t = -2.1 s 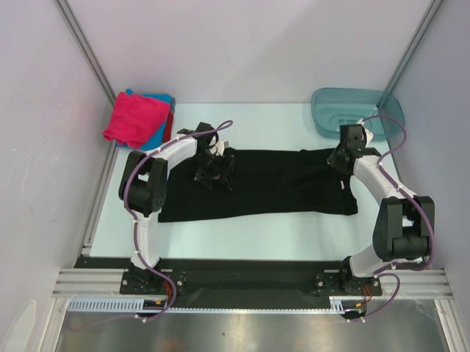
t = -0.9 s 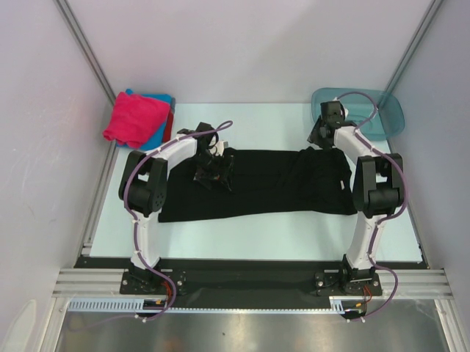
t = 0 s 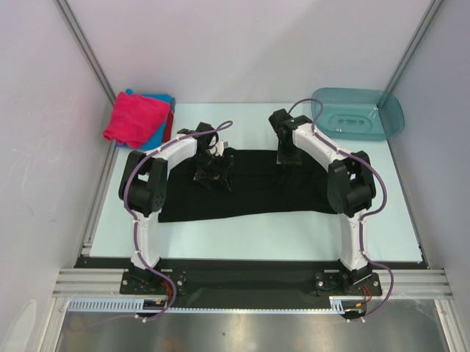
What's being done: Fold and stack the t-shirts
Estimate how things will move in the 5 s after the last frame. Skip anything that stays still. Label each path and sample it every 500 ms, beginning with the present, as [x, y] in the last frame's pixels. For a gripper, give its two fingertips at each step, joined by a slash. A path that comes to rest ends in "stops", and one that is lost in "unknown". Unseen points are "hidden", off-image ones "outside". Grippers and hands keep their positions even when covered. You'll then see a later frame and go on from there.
robot's right gripper: [285, 168]/[294, 169] [281, 176]/[290, 176] [284, 174]/[284, 174] [286, 171]/[286, 171] [285, 162]/[285, 162] [280, 169]/[286, 169] [283, 177]/[289, 177] [290, 170]/[290, 170] [275, 156]/[279, 157] [291, 162]/[307, 162] [327, 197]/[342, 202]

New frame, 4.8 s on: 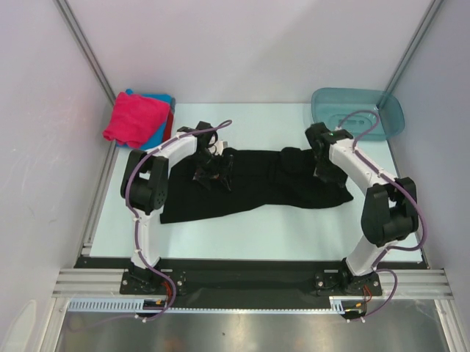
robot's left gripper: [210, 188]/[230, 188] [210, 188]/[230, 188] [210, 188]/[230, 188] [210, 188]/[230, 188] [209, 189]/[228, 188] [212, 162]/[230, 160] [188, 168]/[210, 167] [170, 192]/[195, 189] [172, 204]/[193, 206] [173, 195]/[191, 200] [177, 207]/[192, 212]
robot's right gripper: [327, 180]/[342, 185] [325, 189]/[339, 196] [324, 190]/[326, 191] [338, 206]/[338, 206] [341, 202]/[362, 214] [332, 183]/[350, 196] [293, 159]/[312, 167] [274, 149]/[293, 153] [271, 155]/[290, 159] [270, 155]/[289, 159] [270, 160]/[288, 164]

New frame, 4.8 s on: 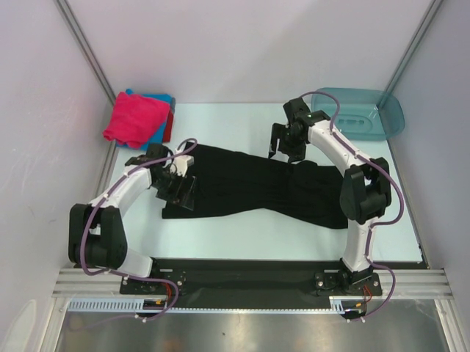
robot's left gripper: [176, 202]/[192, 207] [177, 207]/[192, 212] [176, 200]/[190, 205] [180, 205]/[187, 207] [184, 207]/[184, 207] [180, 187]/[180, 187] [175, 187]/[175, 187] [185, 181]/[185, 181] [180, 177]/[180, 177] [174, 185]/[183, 188] [164, 168]/[187, 175]
robot's right gripper: [270, 157]/[288, 161] [270, 160]/[288, 164] [272, 159]/[290, 164] [272, 159]/[290, 164] [274, 159]/[292, 164] [274, 163]/[292, 168] [274, 164]/[292, 169] [274, 165]/[291, 170] [274, 166]/[291, 171] [275, 169]/[292, 175] [280, 175]/[297, 179]

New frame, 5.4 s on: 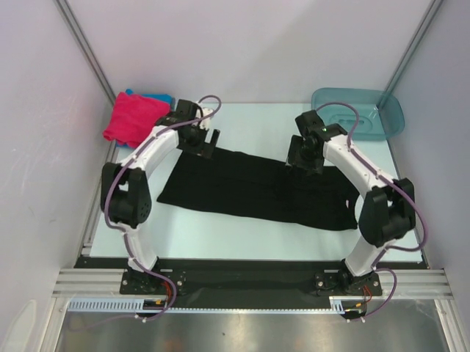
black t-shirt: [258, 188] [258, 188] [258, 188] [257, 188] [244, 188] [234, 191] stops
robot's left gripper: [192, 151]/[213, 158] [208, 168]/[226, 174] [207, 170]/[225, 176] [203, 184]/[222, 188] [199, 217]/[219, 216] [202, 223]/[222, 217] [225, 219]/[245, 214] [222, 166]/[243, 170] [230, 171]/[247, 177] [217, 171]/[236, 179] [199, 186]/[221, 193]
robot's right gripper: [290, 169]/[308, 174] [306, 195]/[312, 196] [307, 198]/[311, 199] [301, 189]/[306, 189] [276, 162]/[286, 164] [260, 154]/[269, 159] [251, 150]/[259, 154] [271, 121]/[283, 122] [276, 144]/[288, 145] [268, 164]/[281, 165] [267, 170]/[280, 171]

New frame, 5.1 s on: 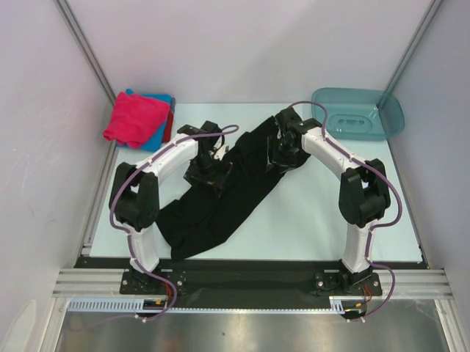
black t-shirt: [231, 189] [231, 189] [231, 189] [240, 190] [251, 192] [253, 190] [250, 188] stops
robot's left gripper: [198, 188]/[220, 195] [196, 204]/[217, 210] [201, 209]/[221, 217] [222, 220]/[241, 229] [243, 228]/[260, 235] [263, 217]/[277, 223] [207, 158]/[227, 158] [208, 166]/[229, 166] [200, 206]/[220, 205] [205, 223]/[226, 218] [200, 250]/[218, 243]
robot's right gripper: [267, 170]/[280, 171] [268, 170]/[281, 172] [273, 168]/[286, 170] [282, 166]/[295, 168] [295, 159]/[308, 163] [287, 162]/[300, 165] [259, 145]/[271, 150] [260, 138]/[274, 143] [291, 162]/[310, 168] [293, 203]/[312, 209] [291, 221]/[312, 225]

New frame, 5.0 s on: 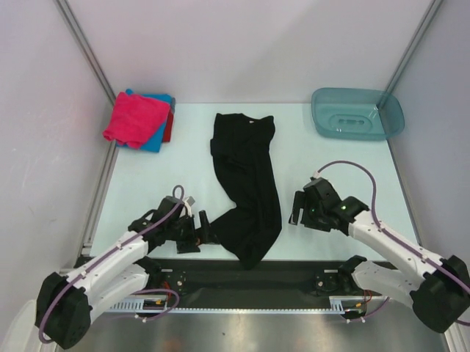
black t-shirt: [249, 187] [249, 187] [249, 187] [245, 187] [247, 193] [248, 202] stops
robot's left gripper: [200, 249]/[219, 242] [207, 216]/[229, 213] [210, 211]/[226, 209] [235, 219]/[235, 219] [234, 240]/[234, 240] [215, 252]/[216, 252] [199, 245]/[223, 244] [202, 183]/[226, 179] [202, 150]/[222, 143] [205, 133]/[221, 125] [213, 134]/[224, 127]
robot's right gripper: [290, 221]/[311, 225] [281, 222]/[299, 226] [262, 232]/[277, 236] [248, 247]/[252, 248] [278, 247]/[279, 247] [284, 246]/[289, 247] [283, 227]/[309, 227] [282, 172]/[303, 176] [266, 136]/[282, 141] [263, 128]/[277, 132] [261, 128]/[272, 131]

